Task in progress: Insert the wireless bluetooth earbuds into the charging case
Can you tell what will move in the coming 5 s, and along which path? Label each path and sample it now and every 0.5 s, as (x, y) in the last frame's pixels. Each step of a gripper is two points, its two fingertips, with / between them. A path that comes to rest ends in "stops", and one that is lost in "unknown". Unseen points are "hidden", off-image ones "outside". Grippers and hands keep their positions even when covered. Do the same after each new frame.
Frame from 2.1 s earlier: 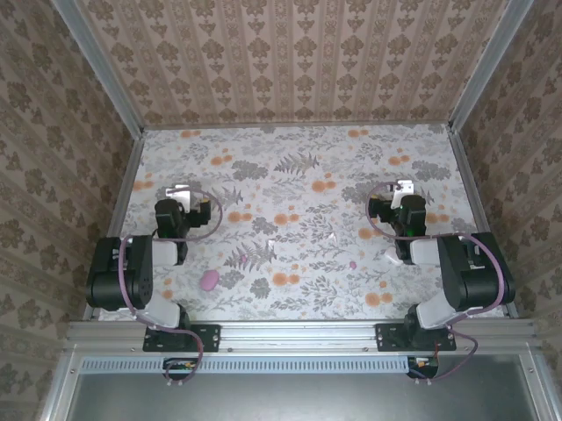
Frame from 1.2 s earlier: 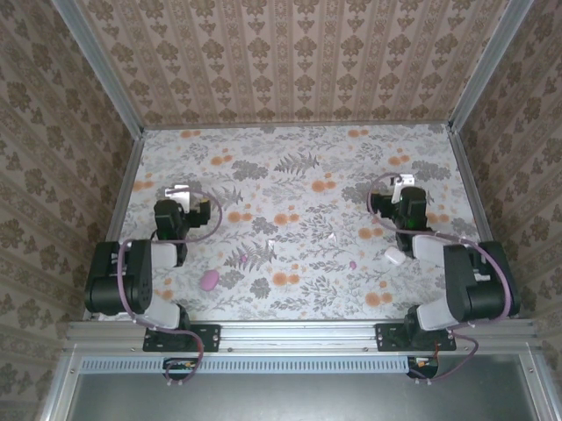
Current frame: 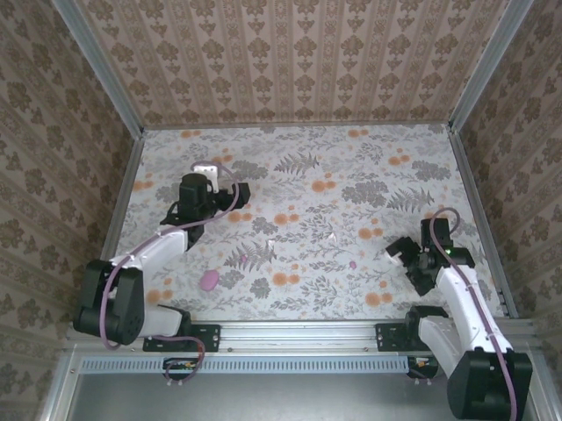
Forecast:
white charging case: (395, 256) (394, 255) (383, 247) (374, 238) (373, 237) (372, 236) (371, 236) (371, 236) (371, 236) (371, 235) hidden
robot's left gripper: (217, 187)/(245, 186) (218, 184)/(245, 186) (219, 185)/(246, 187) (222, 182)/(249, 184) (222, 184)/(249, 185) (219, 184)/(246, 184) (220, 184)/(247, 184) (220, 183)/(247, 184) (221, 183)/(248, 184) (223, 184)/(249, 185) (245, 172)/(266, 174)
robot's right gripper: (392, 254)/(412, 281) (383, 242)/(402, 264) (374, 235)/(392, 255) (354, 227)/(376, 238) (361, 234)/(384, 238) (360, 238)/(378, 239) (362, 242)/(378, 244) (362, 241)/(378, 243) (362, 241)/(379, 242) (363, 238)/(376, 239) (340, 208)/(352, 203)

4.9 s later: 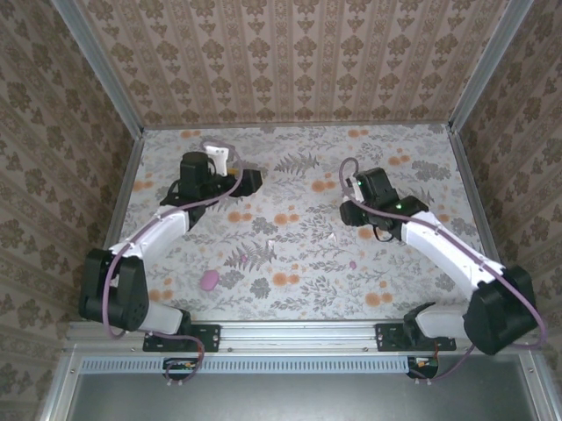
white charging case: hidden hidden (313, 198) (313, 198) (313, 198) (313, 196) (313, 195) (300, 177) (296, 168) stops
robot's left gripper: (238, 173)/(261, 175) (278, 181)/(291, 186) (303, 192)/(309, 197) (308, 198)/(311, 200) (311, 198)/(313, 200) (312, 197)/(314, 199) (313, 197)/(315, 198) (297, 183)/(299, 185) (287, 168)/(290, 171) (293, 166)/(295, 169) (293, 167)/(295, 170)
robot's right gripper: (346, 211)/(358, 208) (323, 210)/(331, 199) (313, 204)/(320, 192) (312, 203)/(319, 191) (313, 203)/(320, 190) (314, 202)/(321, 189) (314, 202)/(322, 189) (319, 194)/(340, 176) (315, 164)/(324, 171) (291, 155)/(296, 173) (296, 150)/(296, 168)

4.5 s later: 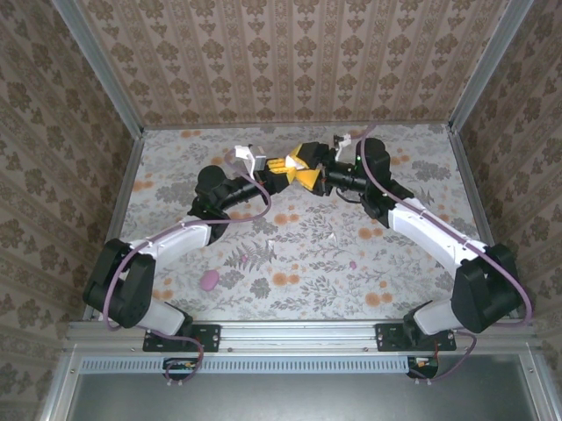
white charging case: (296, 163) (297, 164) (298, 166) (298, 166) (299, 167) (299, 168) (299, 168) (297, 171) (295, 175) (291, 161) (290, 153)
robot's left gripper: (293, 166)/(295, 169) (293, 167)/(295, 170) (294, 169)/(296, 173) (293, 168)/(297, 175) (293, 168)/(298, 176) (293, 167)/(298, 176) (295, 169)/(298, 174) (292, 172)/(295, 179) (292, 173)/(295, 178) (287, 155)/(289, 156) (287, 150)/(288, 150)
robot's right gripper: (292, 155)/(296, 173) (296, 150)/(296, 168) (299, 153)/(299, 166) (299, 155)/(299, 168) (299, 156)/(300, 168) (298, 158)/(300, 169) (298, 157)/(301, 172) (313, 165)/(327, 171) (310, 184)/(326, 179) (300, 195)/(318, 187) (290, 185)/(311, 173)

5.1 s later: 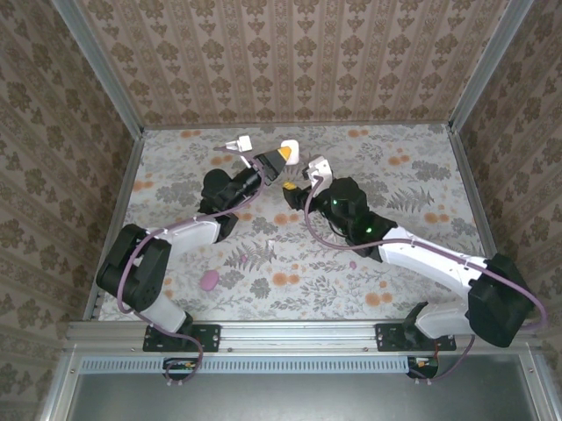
white charging case: (290, 153) (291, 152) (292, 150) (292, 149) (293, 148) (296, 148) (298, 154) (302, 173) (303, 196) (303, 204) (304, 205)
robot's left gripper: (287, 149)/(288, 149) (287, 148)/(288, 148) (290, 150)/(291, 149) (287, 148)/(288, 148) (290, 145)/(291, 145) (293, 144)/(293, 145) (291, 146)/(291, 148) (292, 172)/(296, 188) (293, 192)/(294, 212) (300, 199)/(300, 213) (302, 206)/(301, 212)
robot's right gripper: (287, 181)/(309, 169) (283, 167)/(303, 155) (290, 164)/(308, 153) (323, 158)/(341, 151) (300, 159)/(307, 156) (295, 154)/(297, 153) (299, 160)/(301, 159) (308, 184)/(310, 180) (309, 205)/(310, 199) (308, 213)/(309, 206) (307, 213)/(309, 205)

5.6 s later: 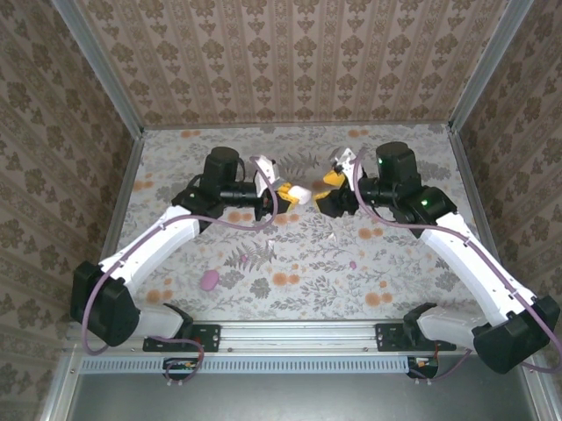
white charging case: (299, 195) (298, 185) (297, 176) (296, 167) (287, 167) (278, 167) (269, 168) stops
robot's left gripper: (296, 195)/(297, 201) (292, 173)/(295, 179) (293, 167)/(296, 172) (294, 170)/(297, 175) (294, 175)/(297, 181) (274, 173)/(278, 178) (268, 173)/(272, 177) (265, 173)/(268, 178) stops
robot's right gripper: (313, 197)/(325, 180) (304, 168)/(315, 169) (299, 171)/(309, 171) (300, 163)/(309, 165) (303, 156)/(314, 159) (338, 187)/(351, 191) (331, 229)/(344, 227) (327, 235)/(339, 233) stops

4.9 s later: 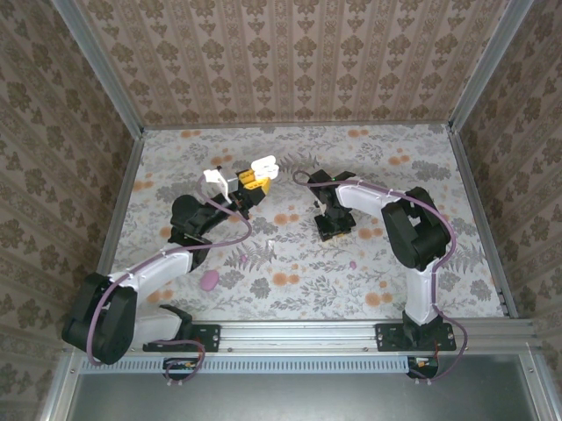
white charging case: (265, 168) (265, 169) (265, 169) (266, 170) (271, 171) (283, 172) (288, 172) stops
robot's left gripper: (264, 174)/(267, 178) (264, 174)/(267, 178) (264, 174)/(268, 179) (265, 175)/(268, 180) (269, 176)/(272, 180) (283, 178)/(286, 181) (289, 177)/(292, 181) stops
robot's right gripper: (328, 239)/(338, 235) (328, 239)/(338, 236) (328, 237)/(336, 235) (329, 236)/(336, 234) (331, 211)/(339, 209) (327, 182)/(336, 179) (314, 163)/(323, 160) (302, 162)/(311, 159) (295, 163)/(304, 160) (294, 165)/(302, 161) (290, 167)/(301, 162)

